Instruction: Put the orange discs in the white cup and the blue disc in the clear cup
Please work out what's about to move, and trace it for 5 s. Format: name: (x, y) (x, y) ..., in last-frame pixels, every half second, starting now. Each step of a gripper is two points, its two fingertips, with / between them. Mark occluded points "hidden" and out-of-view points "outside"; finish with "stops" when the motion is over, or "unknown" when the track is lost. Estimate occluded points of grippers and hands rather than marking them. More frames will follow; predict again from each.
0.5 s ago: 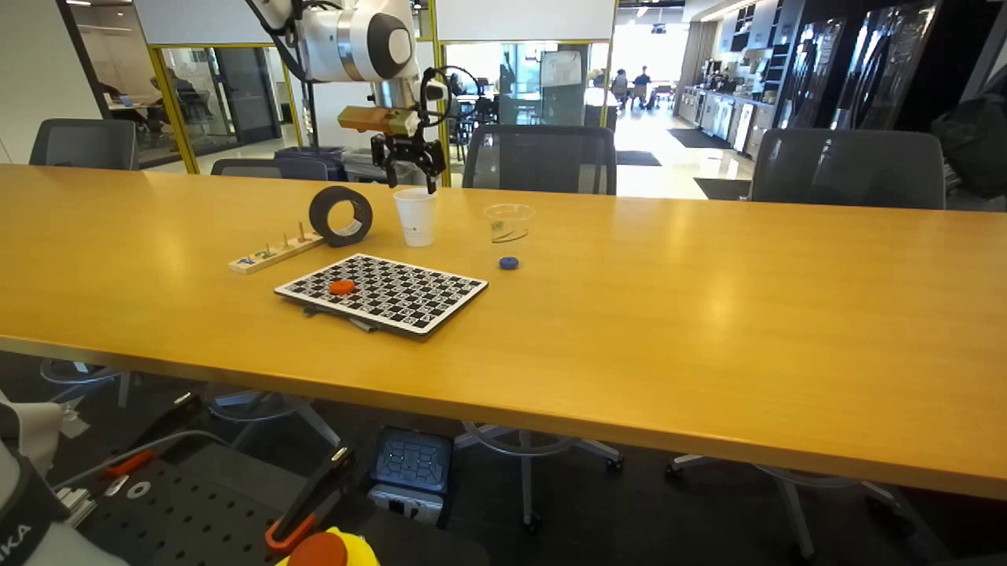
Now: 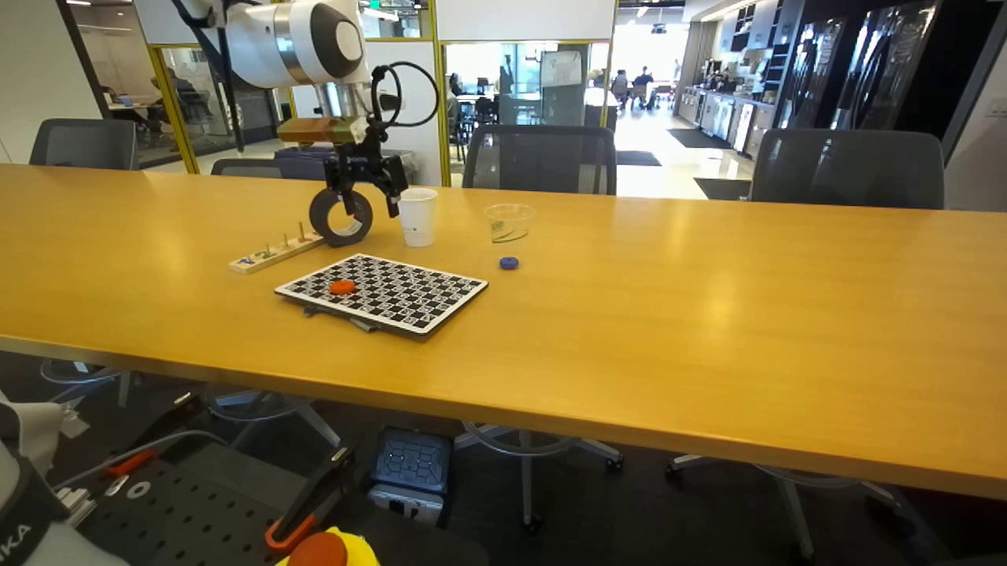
orange disc: (341, 288) (341, 288) (341, 288) (341, 288) (341, 288) (341, 288) (342, 288) (344, 286) (370, 242) (397, 197) (411, 186)
gripper: (394, 216)/(354, 214) (376, 257)/(334, 253) (369, 279)/(328, 271) (358, 287)/(318, 277) (358, 288)/(318, 277) (361, 289)/(321, 278) (356, 294)/(328, 286) (355, 291)/(337, 286) (383, 247)/(366, 243) (409, 194)/(392, 190) (422, 189)/(406, 186)

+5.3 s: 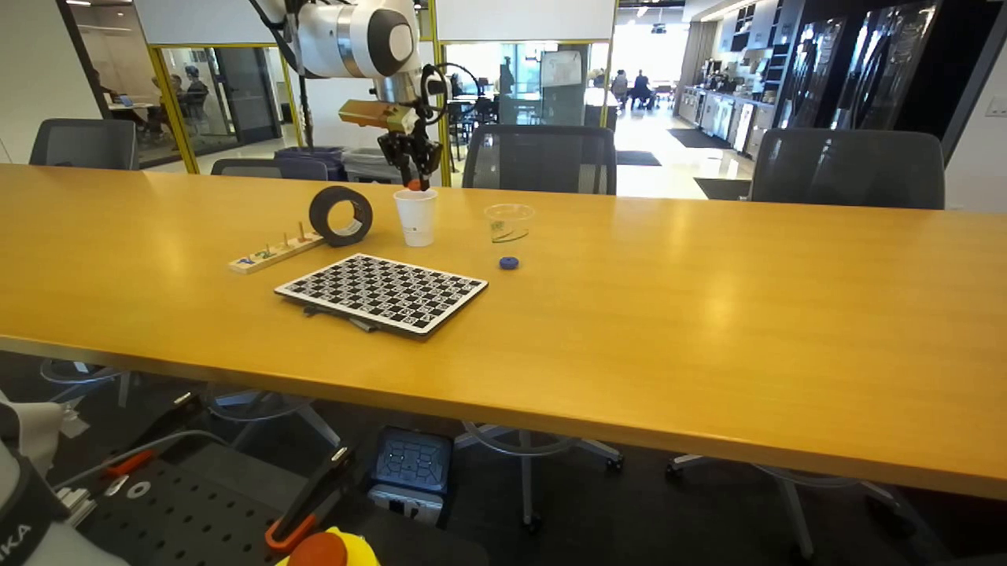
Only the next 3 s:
gripper: (425, 190)/(410, 186) (431, 191)/(404, 186) (428, 184)/(392, 181) (405, 181)/(361, 180) (363, 208)/(308, 208) (321, 176)/(255, 176) (295, 144)/(226, 142)

